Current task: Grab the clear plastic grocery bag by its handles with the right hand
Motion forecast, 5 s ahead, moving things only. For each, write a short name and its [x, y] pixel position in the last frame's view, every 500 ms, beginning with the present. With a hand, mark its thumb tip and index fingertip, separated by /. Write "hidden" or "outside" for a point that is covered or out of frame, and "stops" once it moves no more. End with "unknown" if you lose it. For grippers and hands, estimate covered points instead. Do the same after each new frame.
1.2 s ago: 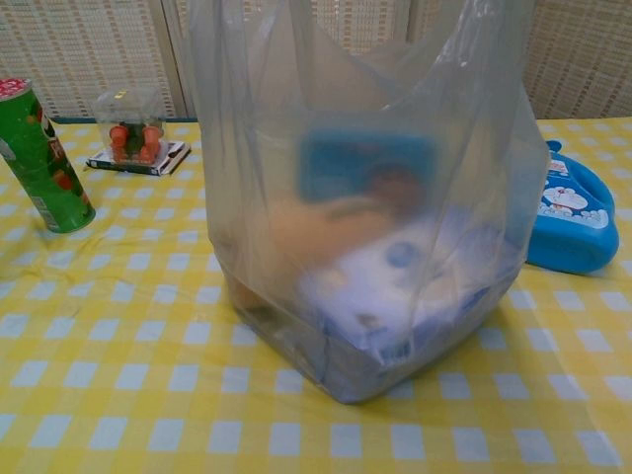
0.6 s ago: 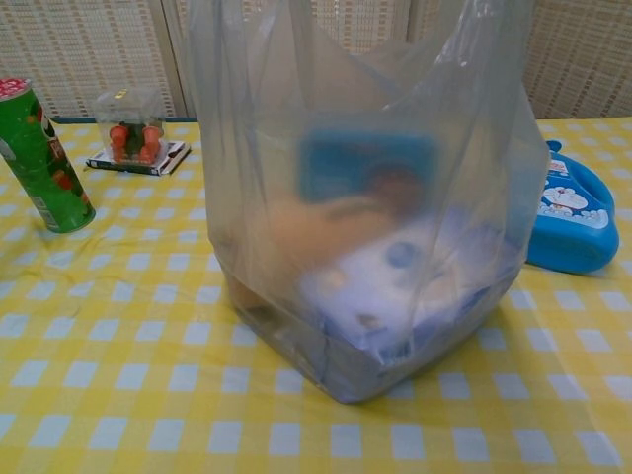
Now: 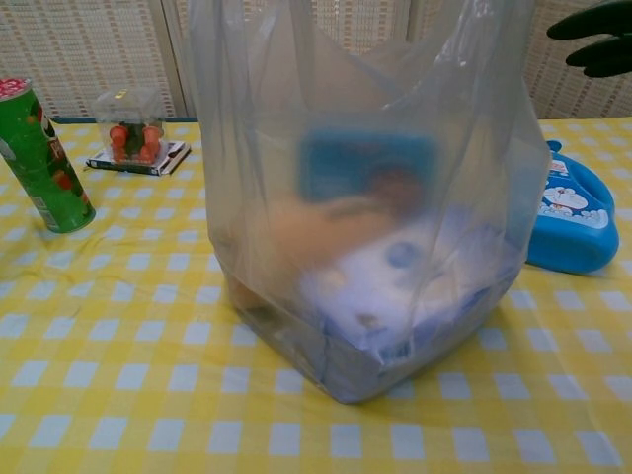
clear plastic grocery bag with groceries: [367, 198] [367, 198] [370, 198] [372, 198] [373, 198] [372, 199] [365, 199] [355, 199] [351, 198] [349, 198] [341, 195]
right black robot hand: [630, 190]/[549, 33] [542, 175]/[445, 20] [473, 158]/[381, 6] [473, 159]/[378, 5] [450, 155]/[354, 5] [403, 146]/[314, 3] [359, 133]/[282, 0] [300, 109]/[243, 0] [258, 84]/[214, 0] [219, 58]/[188, 0] [180, 4]/[163, 0]

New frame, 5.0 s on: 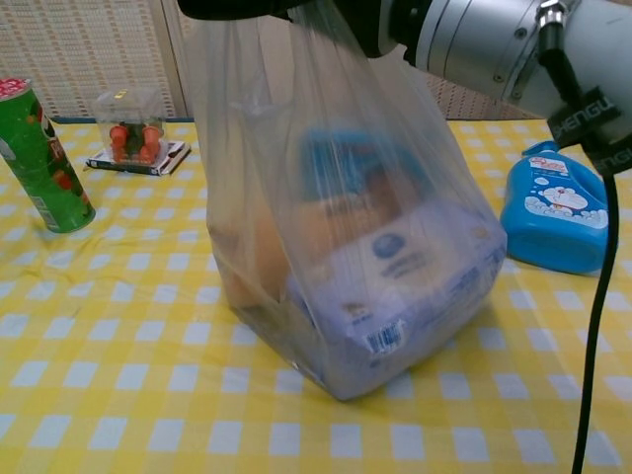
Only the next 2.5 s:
clear plastic grocery bag with groceries: [341, 195] [330, 190] [329, 186] [338, 180] [349, 174] [306, 84]

